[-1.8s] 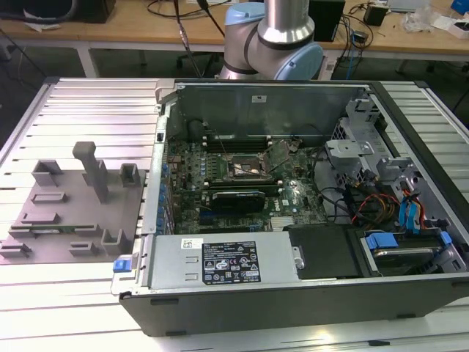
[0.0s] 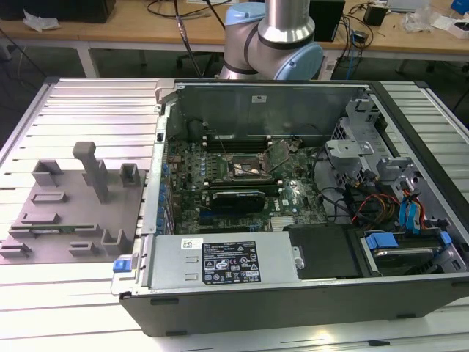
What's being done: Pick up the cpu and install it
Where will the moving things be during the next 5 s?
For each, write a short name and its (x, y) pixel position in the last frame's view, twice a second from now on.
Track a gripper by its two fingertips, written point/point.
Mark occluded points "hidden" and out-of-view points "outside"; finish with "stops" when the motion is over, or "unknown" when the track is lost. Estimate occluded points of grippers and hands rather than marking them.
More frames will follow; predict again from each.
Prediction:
gripper: outside outside outside outside outside outside (1, 87)/outside (8, 87)/outside (15, 87)/outside (25, 87)/outside (33, 87)/outside

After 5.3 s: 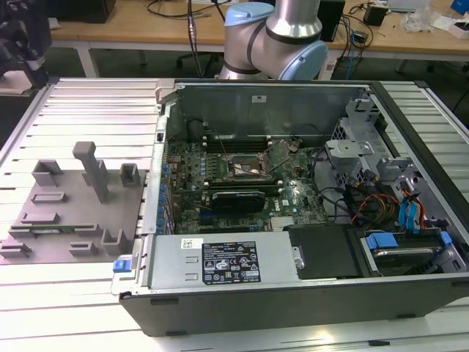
silver square CPU chip: (13, 83) (26, 84) (41, 84) (58, 84) (75, 85) (93, 85) (112, 86) (135, 86) (158, 87) (181, 88) (201, 89)
gripper: (39, 88)/(2, 87) (56, 88)/(19, 87) (68, 88)/(31, 87) (87, 89)/(50, 88) (102, 90)/(65, 88) (118, 91)/(82, 89) (136, 91)/(99, 90) (160, 92)/(124, 90) (179, 93)/(143, 91) (200, 94)/(164, 92) (218, 95)/(183, 92)

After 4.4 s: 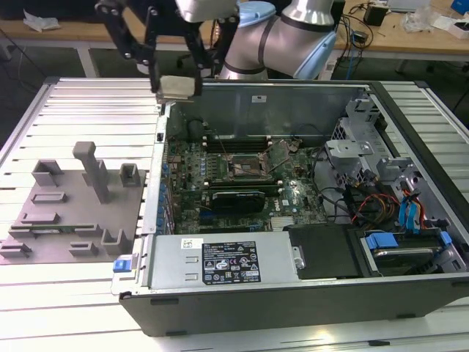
silver square CPU chip: (177, 88) (197, 89) (218, 89) (238, 90) (256, 90) (263, 92) (262, 95) (261, 103) (260, 111) (259, 118) (258, 124)
gripper: (197, 94)/(161, 92) (215, 95)/(179, 92) (233, 95)/(198, 93) (256, 96)/(220, 93) (274, 97)/(239, 94) (279, 97)/(244, 94) (278, 101)/(244, 99) (276, 111)/(243, 108) (275, 117)/(242, 115) (274, 122)/(242, 120) (273, 128)/(241, 127)

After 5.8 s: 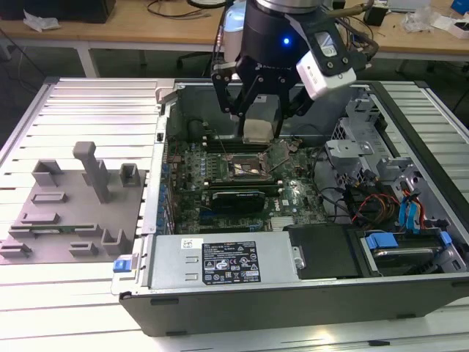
silver square CPU chip: (257, 131) (257, 136) (257, 142) (256, 147) (255, 153) (254, 152) (253, 149) (251, 144) (252, 143) (254, 147) (254, 148)
gripper: (272, 135)/(241, 134) (272, 141)/(242, 140) (271, 146)/(241, 145) (269, 155)/(240, 155) (268, 156)/(240, 157) (266, 155)/(239, 156) (264, 151)/(238, 152) (262, 146)/(237, 147) (260, 144)/(236, 145) (264, 149)/(240, 151) (264, 152)/(241, 152)

